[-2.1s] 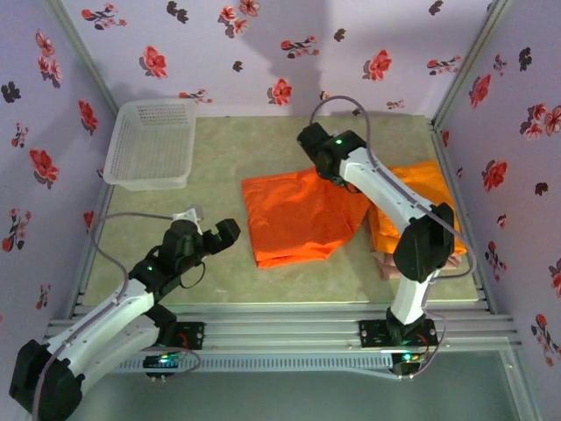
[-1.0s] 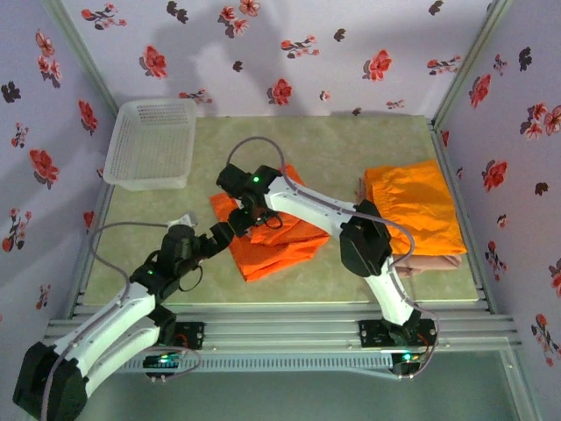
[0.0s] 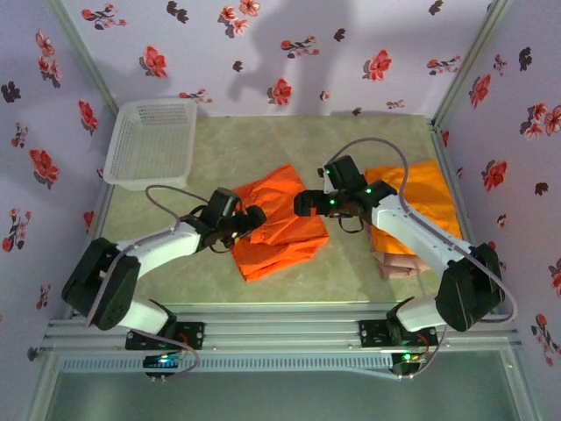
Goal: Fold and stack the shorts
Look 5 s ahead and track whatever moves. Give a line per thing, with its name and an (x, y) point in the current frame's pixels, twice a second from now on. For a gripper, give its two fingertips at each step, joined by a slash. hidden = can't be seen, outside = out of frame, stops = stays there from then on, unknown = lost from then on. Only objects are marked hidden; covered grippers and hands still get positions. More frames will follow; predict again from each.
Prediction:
red-orange shorts: (271, 223) (271, 223) (277, 220) (275, 219) (266, 227) (256, 236) stops
robot's left gripper: (242, 234)/(263, 219) (251, 232)/(266, 221) (262, 218)/(263, 217) (269, 188)/(270, 188) (235, 230)/(236, 229) (215, 255)/(225, 248) (217, 222)/(238, 204) (215, 230)/(231, 209) (215, 230)/(229, 209) (215, 230)/(229, 209) (211, 217)/(225, 197)
robot's right gripper: (300, 206)/(328, 207) (302, 208)/(330, 210) (306, 209)/(334, 212) (324, 201)/(353, 206) (324, 205)/(353, 211) (320, 213)/(348, 219) (303, 194)/(329, 201) (251, 174)/(273, 184) (243, 176)/(261, 191) (254, 181)/(272, 197) (263, 181)/(283, 194)

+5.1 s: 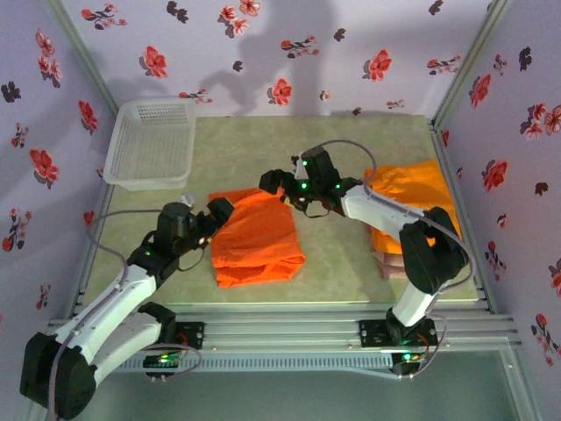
red-orange shorts: (256, 237) (258, 237) (258, 237) (259, 236) (260, 236) (263, 235) (301, 220) (342, 209) (379, 199) (401, 198) (406, 197)
robot's left gripper: (216, 225)/(231, 205) (225, 249)/(241, 229) (224, 234)/(241, 215) (226, 244)/(244, 226) (226, 243)/(244, 225) (224, 241)/(241, 223) (218, 233)/(235, 215) stops
robot's right gripper: (260, 187)/(281, 199) (264, 239)/(285, 249) (267, 219)/(293, 221) (283, 227)/(306, 226) (279, 231)/(295, 231) (285, 231)/(286, 231) (321, 204)/(322, 204) (357, 181)/(358, 181) (381, 169)/(382, 168) (423, 172)/(424, 171) (437, 175)/(447, 172)

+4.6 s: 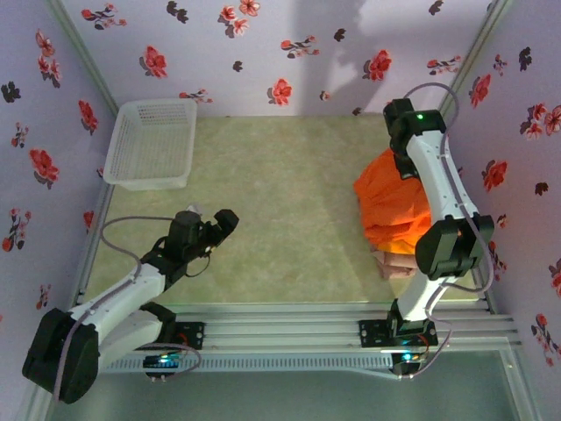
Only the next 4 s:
robot's left gripper: (218, 235)/(235, 217) (218, 237)/(235, 218) (191, 220)/(217, 207) (157, 210)/(189, 203) (144, 200)/(177, 193) (141, 208)/(173, 201) (146, 194)/(177, 189) (148, 197)/(179, 192) unknown
robot's right gripper: (426, 172)/(427, 171) (438, 177)/(455, 170) (421, 166)/(457, 177) (392, 198)/(422, 207) (384, 194)/(413, 201) (377, 190)/(406, 195) stops

